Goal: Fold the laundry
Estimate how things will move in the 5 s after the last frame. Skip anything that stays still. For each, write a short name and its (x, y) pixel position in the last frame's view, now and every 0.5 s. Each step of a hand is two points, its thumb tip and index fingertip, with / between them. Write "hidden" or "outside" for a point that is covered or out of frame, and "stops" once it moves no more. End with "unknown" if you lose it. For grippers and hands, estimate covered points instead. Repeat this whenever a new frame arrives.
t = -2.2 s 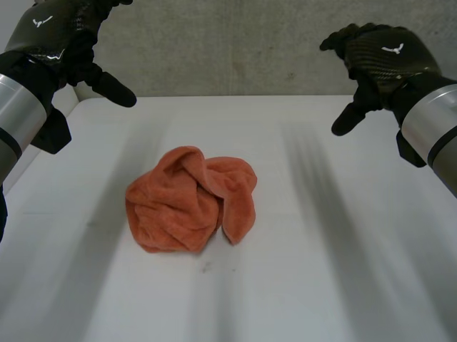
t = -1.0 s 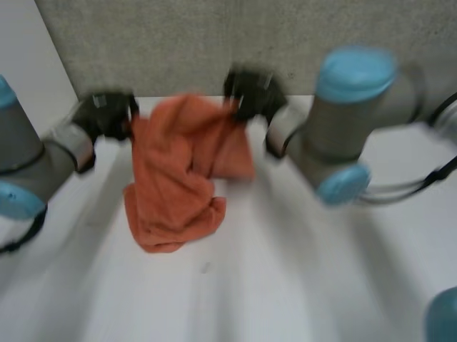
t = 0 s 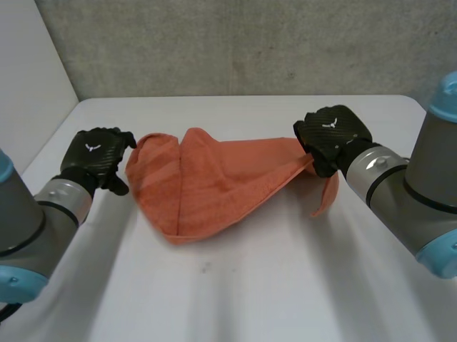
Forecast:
orange towel: (223, 182) (223, 183) (223, 185) (227, 189) (237, 196) (240, 164) (228, 100) (232, 177) (232, 181) (236, 175) (243, 182)
left robot hand: (125, 191)/(134, 145) (137, 213)/(159, 171) (147, 233)/(171, 197) (148, 225)/(169, 194) (130, 225)/(148, 195) (116, 224)/(131, 196) outside (114, 211)/(124, 182) (122, 214)/(127, 186) (112, 199)/(119, 173) (86, 197)/(99, 172)
right robot hand: (316, 168)/(303, 147) (319, 166)/(305, 145) (318, 174)/(304, 152) (322, 190)/(305, 168) (335, 216)/(312, 194) (346, 237)/(317, 214) outside (343, 213)/(323, 187) (357, 212)/(340, 186) (368, 202)/(350, 176) (387, 203)/(365, 178)

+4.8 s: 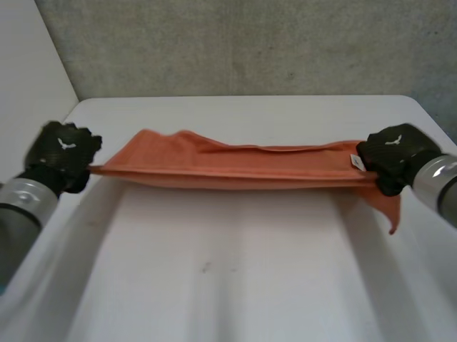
orange towel: (243, 165) (243, 207) (240, 126) (242, 174) (249, 214) (254, 196) (256, 194) (257, 191) (266, 192) (281, 193) (278, 194)
left robot hand: (86, 178)/(95, 155) (87, 224)/(105, 197) (88, 152)/(100, 125) (100, 201)/(113, 175) (109, 228)/(125, 202) (134, 177)/(148, 147) (136, 185)/(152, 140) (138, 194)/(156, 133) (138, 199)/(155, 136) (136, 199)/(153, 137) (134, 199)/(151, 135)
right robot hand: (381, 185)/(363, 158) (398, 230)/(369, 207) (399, 153)/(381, 126) (402, 201)/(379, 174) (411, 238)/(383, 212) (395, 201)/(376, 171) (399, 216)/(380, 176) (403, 231)/(383, 182) (423, 214)/(412, 189) (398, 174)/(386, 149) (306, 140)/(288, 112)

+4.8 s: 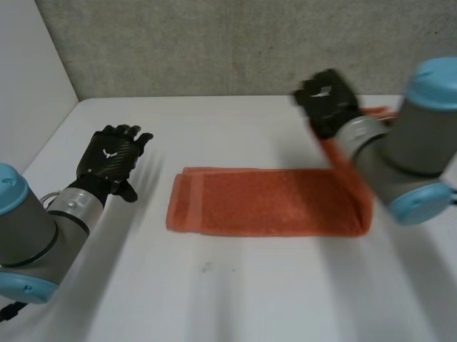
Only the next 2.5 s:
orange towel: (286, 194) (267, 195) (248, 196) (229, 202) stops
left robot hand: (134, 199)/(151, 136) (134, 198)/(152, 134) (135, 198)/(153, 133) (141, 190)/(158, 125) (206, 218)/(212, 164) (177, 144)/(179, 68)
right robot hand: (317, 132)/(300, 103) (290, 152)/(271, 124) (263, 173)/(241, 144) (210, 232)/(171, 189) (256, 223)/(239, 173) (295, 132)/(289, 63)

